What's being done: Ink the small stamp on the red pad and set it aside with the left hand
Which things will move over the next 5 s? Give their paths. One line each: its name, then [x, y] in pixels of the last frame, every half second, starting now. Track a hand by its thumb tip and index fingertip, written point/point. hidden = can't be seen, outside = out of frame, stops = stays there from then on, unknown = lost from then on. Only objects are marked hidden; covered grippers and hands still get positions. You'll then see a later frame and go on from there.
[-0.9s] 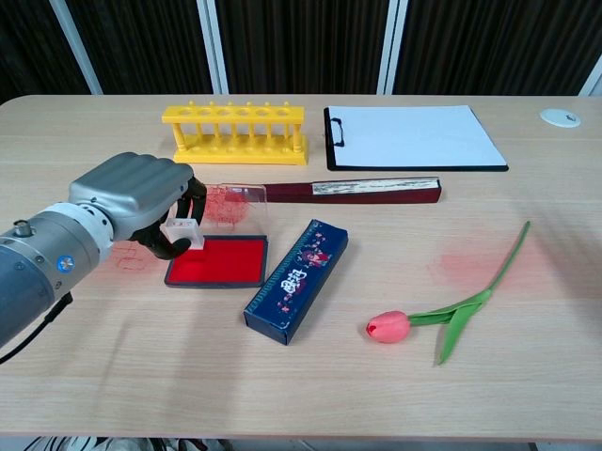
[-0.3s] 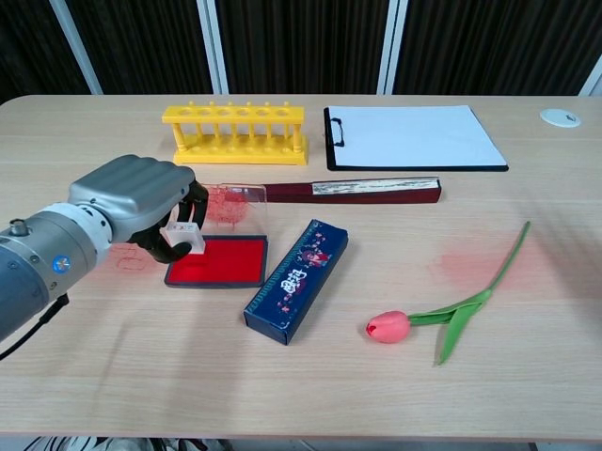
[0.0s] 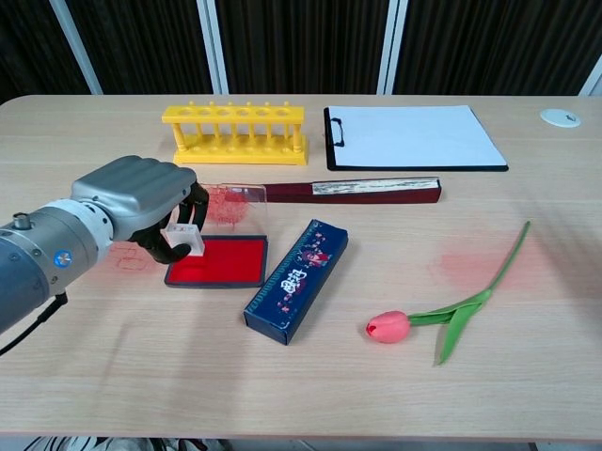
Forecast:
small white and red stamp: [187, 244] [188, 246] [190, 249] [191, 248] [198, 244] [200, 248] [191, 244] [158, 229] [122, 238] [126, 248] [123, 249]
left robot hand: [187, 249]/[197, 230] [189, 250]/[198, 232] [191, 253]/[202, 235] [194, 254]/[204, 235] [201, 248]/[210, 230] [203, 253]/[212, 234] [194, 248]/[204, 229] [160, 233]/[169, 213] [122, 241]/[132, 224] [125, 251]/[136, 234] [121, 252]/[133, 237]

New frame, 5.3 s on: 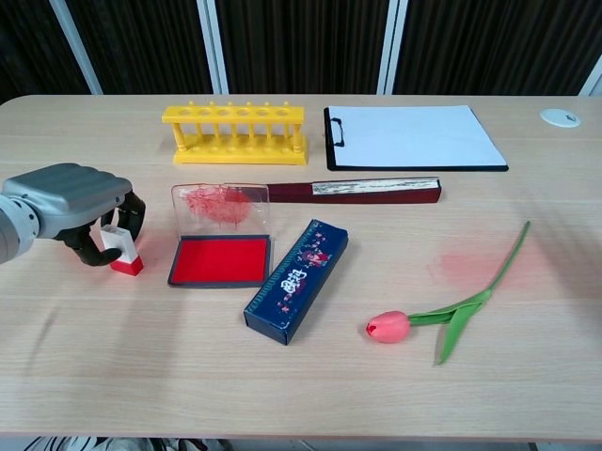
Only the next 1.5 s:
left robot hand: [119, 253]/[132, 240] [119, 252]/[130, 238] [113, 263]/[134, 233] [91, 260]/[133, 183]

